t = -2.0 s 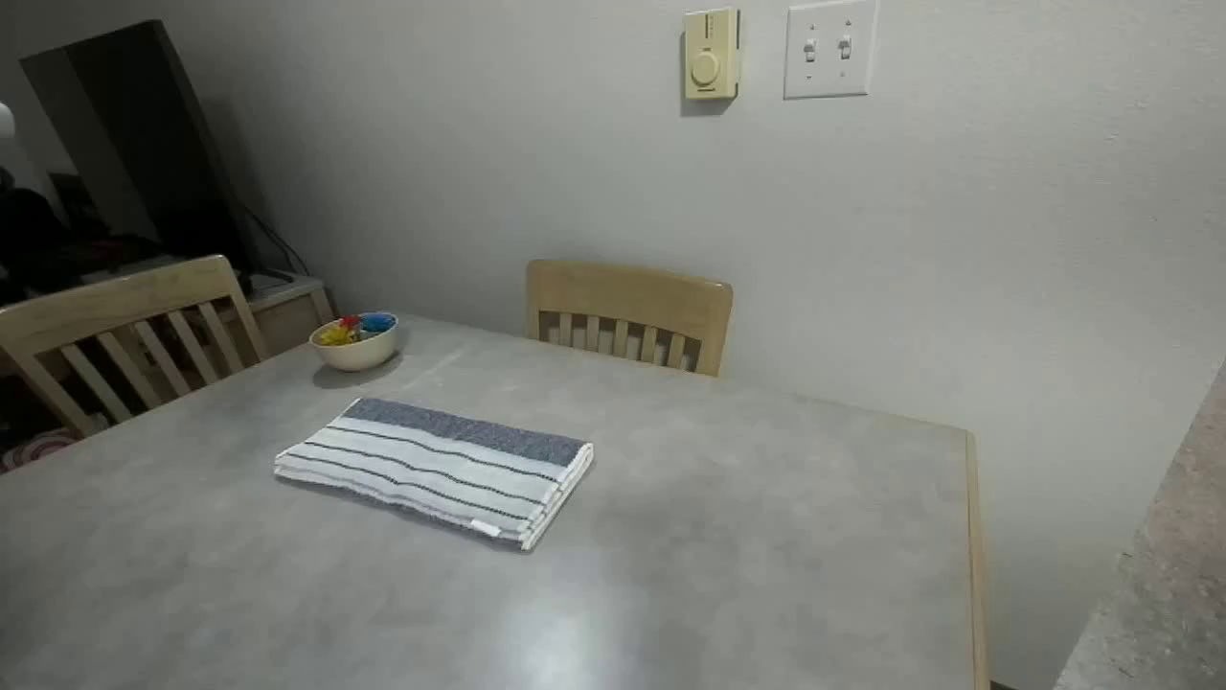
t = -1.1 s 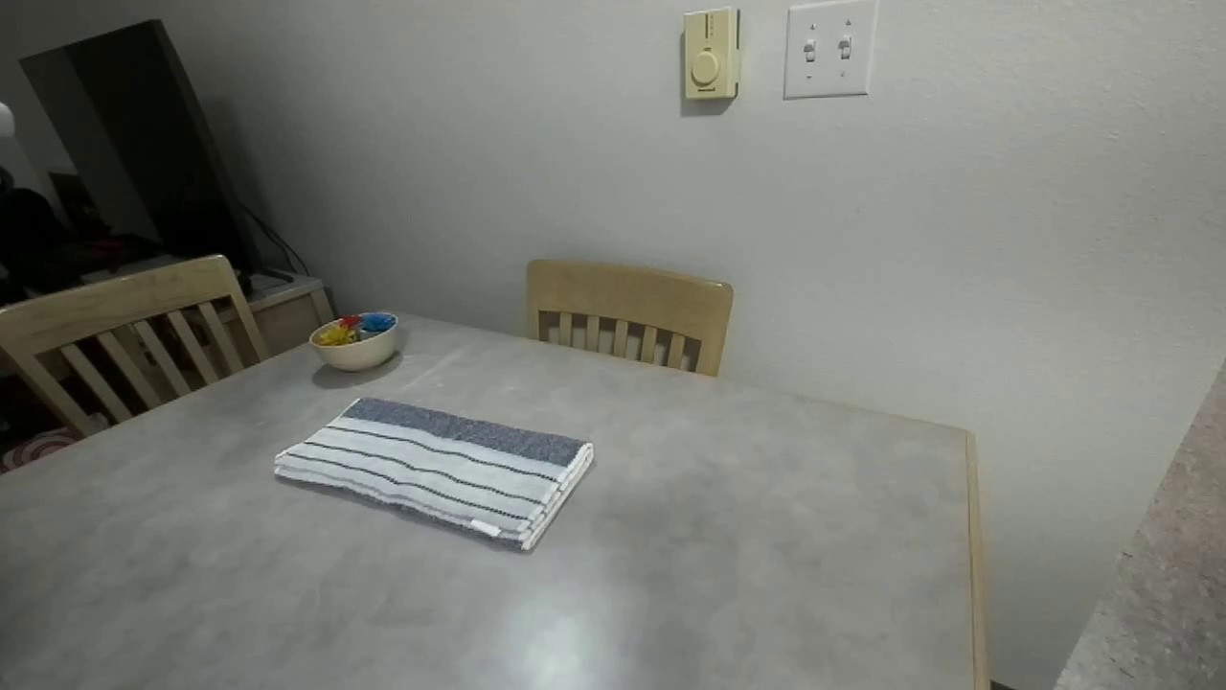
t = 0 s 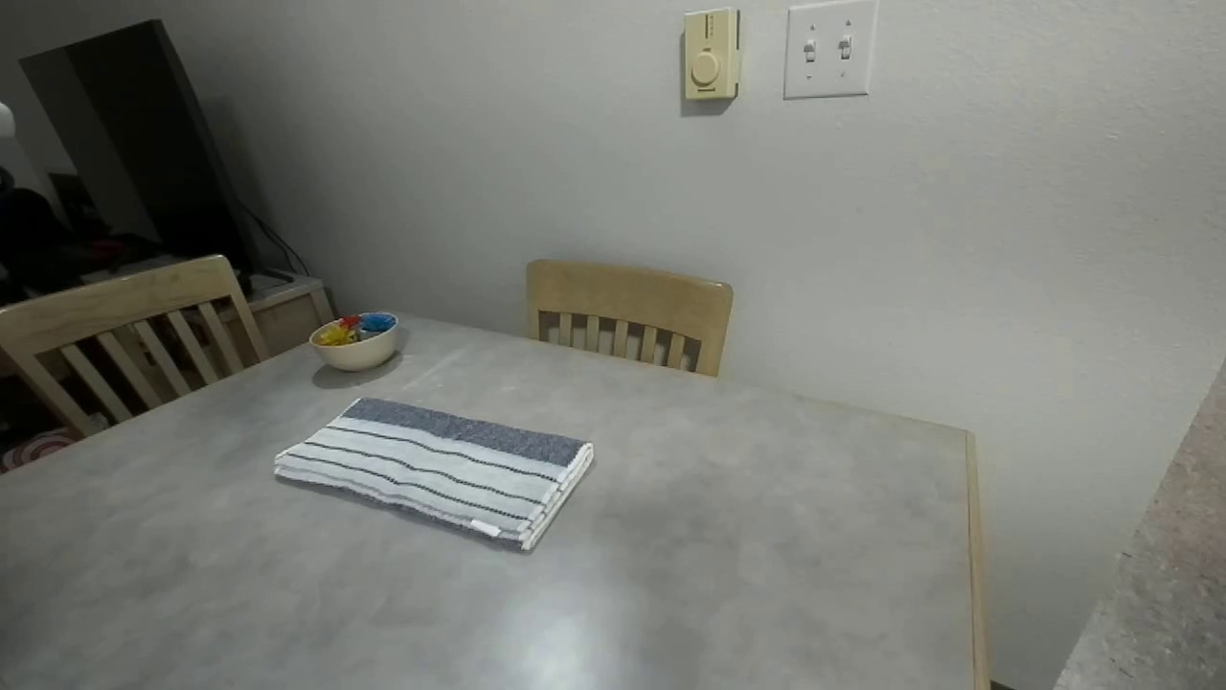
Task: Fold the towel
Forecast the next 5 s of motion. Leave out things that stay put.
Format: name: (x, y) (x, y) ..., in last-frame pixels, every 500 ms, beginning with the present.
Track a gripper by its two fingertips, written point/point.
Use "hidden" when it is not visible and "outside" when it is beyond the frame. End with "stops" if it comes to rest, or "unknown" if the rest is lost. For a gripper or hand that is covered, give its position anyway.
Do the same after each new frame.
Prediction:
gripper: outside outside outside outside outside outside outside outside outside (12, 263)/(1, 257) (101, 256)/(76, 251)

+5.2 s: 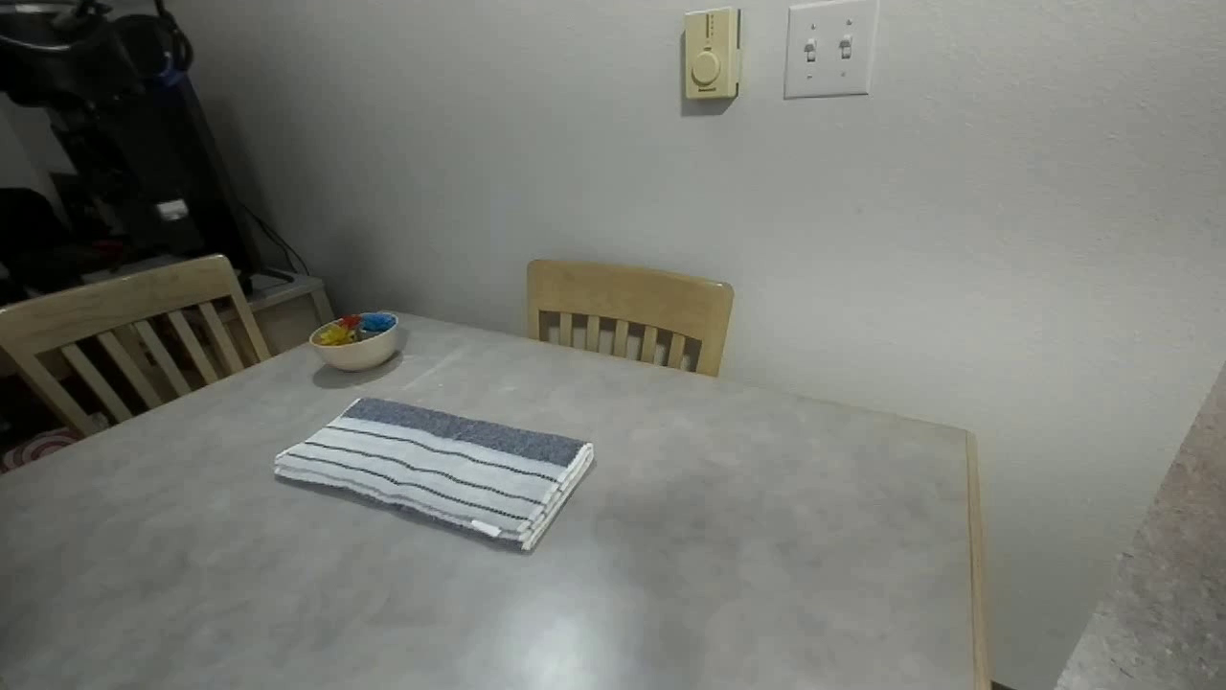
gripper: (191, 241)/(155, 239) (275, 245)/(219, 240) (272, 246)/(218, 241) (291, 302)/(241, 300) (315, 351)/(265, 347) (325, 348)/(278, 343) (331, 381)/(296, 374) (325, 413)/(299, 406) (343, 420)/(321, 411) (347, 417)/(333, 410) (330, 424)/(302, 417)

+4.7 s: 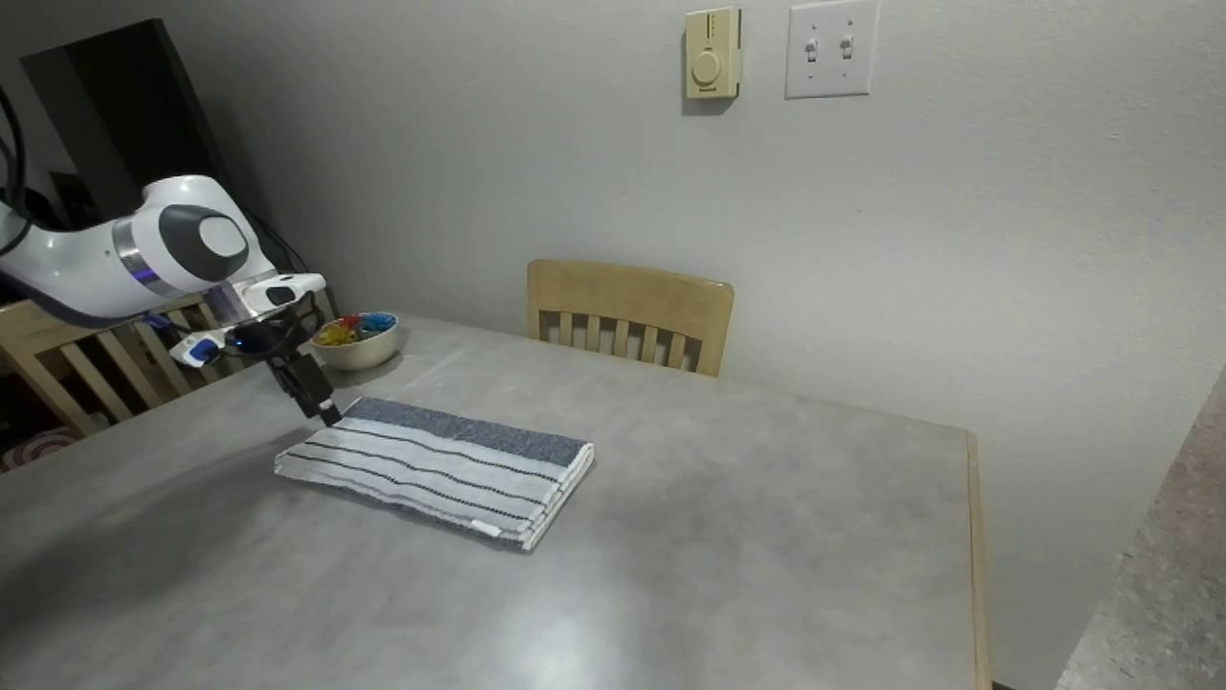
gripper: (335, 420)/(316, 414) (335, 430)/(303, 425) (334, 440)/(295, 441) (344, 434)/(301, 440) (358, 418)/(316, 422) (357, 411)/(323, 408) (340, 411)/(315, 404) (344, 409)/(320, 403) (348, 409)/(325, 403) (352, 416)/(327, 411) (347, 424)/(321, 420)

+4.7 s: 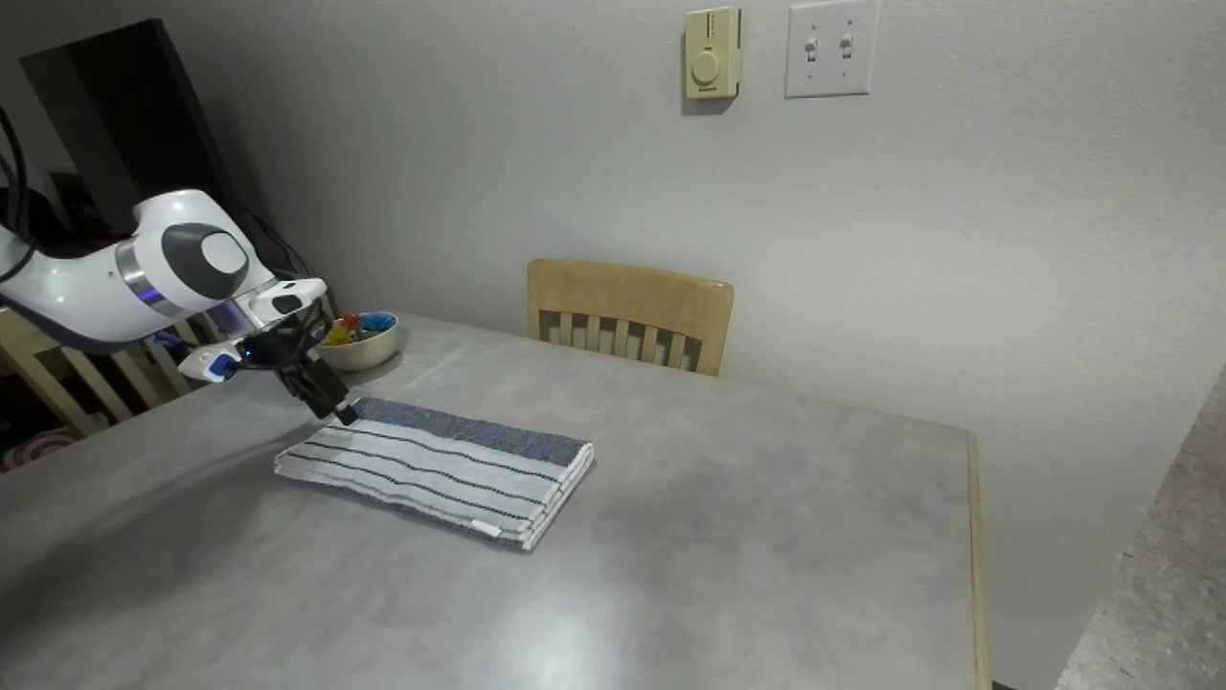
blue and white striped towel: (437, 470) (437, 470) (437, 470) (437, 469) (434, 467) (419, 460) (397, 448) (381, 437) stops
gripper: (351, 419)/(326, 414) (346, 425)/(321, 421) (350, 427)/(324, 423) (352, 428)/(334, 426) (348, 428)/(345, 428) (335, 424)/(332, 424) (320, 392)/(316, 392) (309, 366)/(305, 365) (311, 351)/(306, 350) (321, 341)/(315, 340) (335, 337)/(329, 337)

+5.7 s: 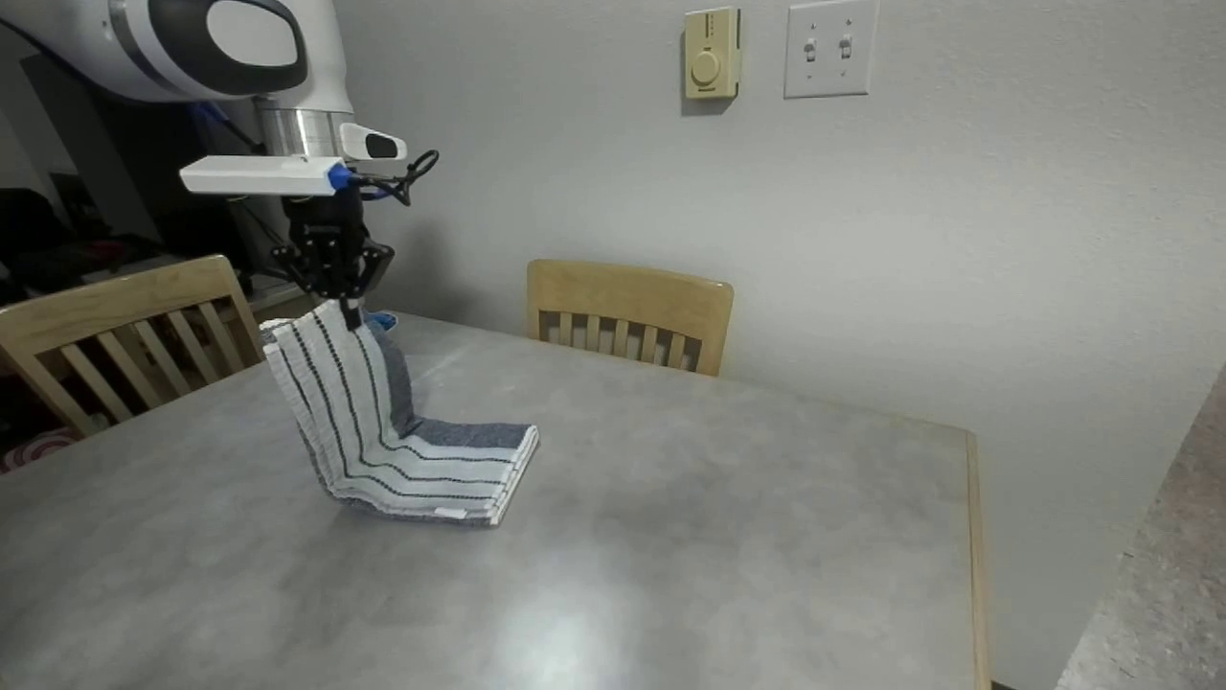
blue and white striped towel: (383, 426) (391, 424) (399, 435) (415, 464) (426, 470) (437, 476) (447, 482) (452, 486) (458, 491) stops
gripper: (354, 327)/(347, 326) (373, 322)/(366, 322) (390, 337)/(382, 336) (408, 375)/(400, 373) (424, 390)/(416, 389) (458, 396)/(450, 396) (483, 413)/(475, 412) (499, 439)/(491, 438) (525, 429)/(484, 423) (533, 391)/(459, 380) (494, 345)/(426, 337)

